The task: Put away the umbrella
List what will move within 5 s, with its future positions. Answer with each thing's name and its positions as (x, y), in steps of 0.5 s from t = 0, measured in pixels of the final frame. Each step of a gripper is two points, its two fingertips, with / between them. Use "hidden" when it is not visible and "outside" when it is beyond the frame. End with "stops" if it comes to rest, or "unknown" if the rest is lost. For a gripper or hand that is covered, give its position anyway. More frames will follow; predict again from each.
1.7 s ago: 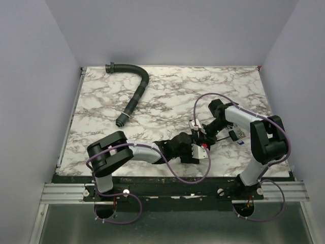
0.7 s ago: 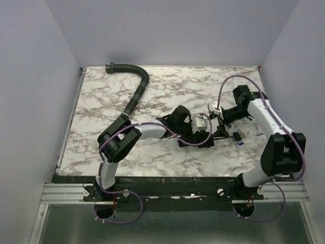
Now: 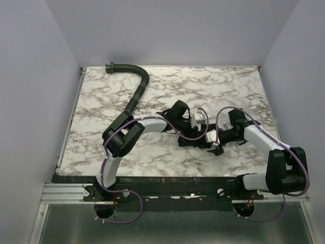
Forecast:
black folded umbrella: (207, 139) (206, 140) (204, 140) (203, 140) (202, 140) (201, 139) (200, 138) (193, 137) (189, 138) stops
robot's left gripper: (195, 142)/(196, 145) (194, 144)/(195, 147) (193, 146)/(195, 148) (194, 147)/(195, 149) (192, 145)/(194, 146) (192, 143)/(194, 144) (191, 141)/(192, 143) (183, 140)/(184, 142) (176, 141)/(178, 142) (161, 122)/(170, 129) (161, 129)/(169, 143)
robot's right gripper: (207, 150)/(202, 133) (202, 146)/(198, 133) (202, 150)/(200, 133) (199, 150)/(196, 137) (197, 145)/(196, 139) (197, 143)/(195, 136) (196, 141)/(194, 134) (188, 140)/(186, 133) (182, 143)/(180, 136) (183, 144)/(182, 137) (184, 146)/(183, 140)

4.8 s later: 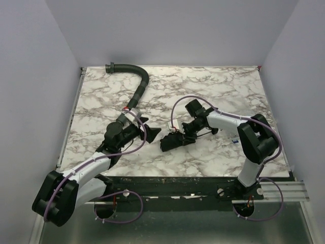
black folded umbrella: (188, 139) (191, 139) (194, 139) (197, 139) (196, 132) stops
robot's left gripper: (150, 118)/(161, 128) (171, 140)/(175, 158) (175, 136)/(178, 149) (182, 141)/(183, 144) (182, 136)/(184, 139) stops
robot's right gripper: (184, 145)/(183, 139) (184, 146)/(183, 140) (185, 146)/(183, 140) (194, 146)/(192, 136) (199, 125)/(198, 108) (199, 139)/(194, 122) (195, 140)/(192, 124) (191, 135)/(195, 125) (192, 129)/(197, 126) (191, 132)/(192, 131) (190, 135)/(190, 135)

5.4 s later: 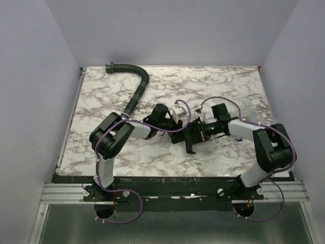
black folded umbrella: (197, 133) (197, 133) (197, 133) (197, 133) (197, 133) (195, 134) (192, 135) stops
robot's left gripper: (185, 136)/(186, 138) (184, 135)/(186, 137) (184, 135)/(186, 138) (184, 135)/(186, 138) (184, 135)/(186, 138) (183, 135)/(185, 137) (170, 128)/(175, 134) (151, 123)/(162, 134) (170, 145)/(174, 162) (172, 134)/(178, 149) (174, 131)/(178, 144)
robot's right gripper: (188, 143)/(188, 143) (190, 141)/(192, 141) (198, 143)/(199, 134) (195, 133)/(191, 115) (195, 141)/(190, 125) (189, 134)/(188, 129) (186, 137)/(184, 131) (187, 138)/(185, 132) (187, 138)/(186, 133) (189, 140)/(187, 135) (190, 142)/(188, 137)

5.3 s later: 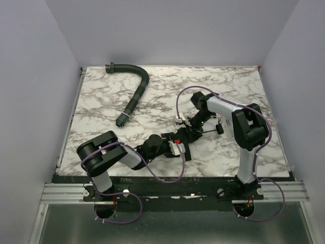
robot's left gripper: (177, 135)/(180, 147) (181, 141)/(182, 145) (183, 140)/(184, 144) (179, 141)/(181, 142) (176, 140)/(179, 141) (163, 135)/(170, 141) (171, 136)/(176, 148) (175, 130)/(179, 141) (177, 131)/(180, 139) (181, 132)/(184, 139) (186, 137)/(187, 143)
robot's right gripper: (191, 143)/(189, 139) (194, 145)/(192, 139) (194, 143)/(193, 133) (194, 143)/(190, 130) (188, 139)/(186, 133) (185, 141)/(183, 136) (185, 140)/(183, 136) (185, 140)/(183, 136) (185, 140)/(183, 136) (192, 142)/(187, 131) (194, 143)/(190, 129)

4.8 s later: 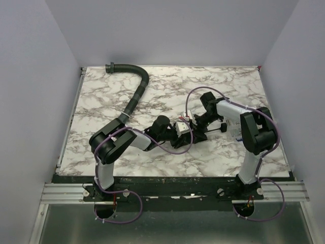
robot's left gripper: (185, 136)/(187, 143) (187, 137)/(189, 144) (185, 137)/(187, 143) (163, 132)/(171, 144) (180, 132)/(185, 150) (184, 137)/(184, 142) (184, 136)/(186, 141) (189, 139)/(190, 144) (186, 138)/(187, 142) (183, 137)/(185, 140) (184, 139)/(186, 142)
robot's right gripper: (194, 142)/(190, 129) (196, 144)/(193, 131) (194, 143)/(193, 137) (193, 144)/(191, 139) (193, 143)/(191, 139) (193, 144)/(191, 139) (194, 144)/(189, 133) (196, 144)/(191, 132) (196, 139)/(192, 127) (198, 140)/(191, 126) (195, 143)/(191, 134)

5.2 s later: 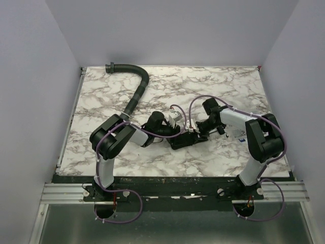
robot's left gripper: (183, 140)/(185, 142) (167, 133)/(177, 141) (164, 132)/(173, 140) (168, 133)/(176, 143) (178, 135)/(185, 145) (177, 135)/(182, 142) (180, 135)/(181, 137) (180, 132)/(180, 132) (185, 136)/(185, 136) (182, 143)/(182, 143) (183, 147)/(183, 147)
robot's right gripper: (194, 142)/(191, 135) (193, 143)/(190, 136) (193, 143)/(190, 136) (192, 143)/(190, 136) (192, 142)/(190, 136) (192, 142)/(190, 136) (192, 142)/(190, 136) (192, 142)/(190, 136) (189, 144)/(187, 138) (188, 144)/(186, 138) (186, 145)/(185, 141)

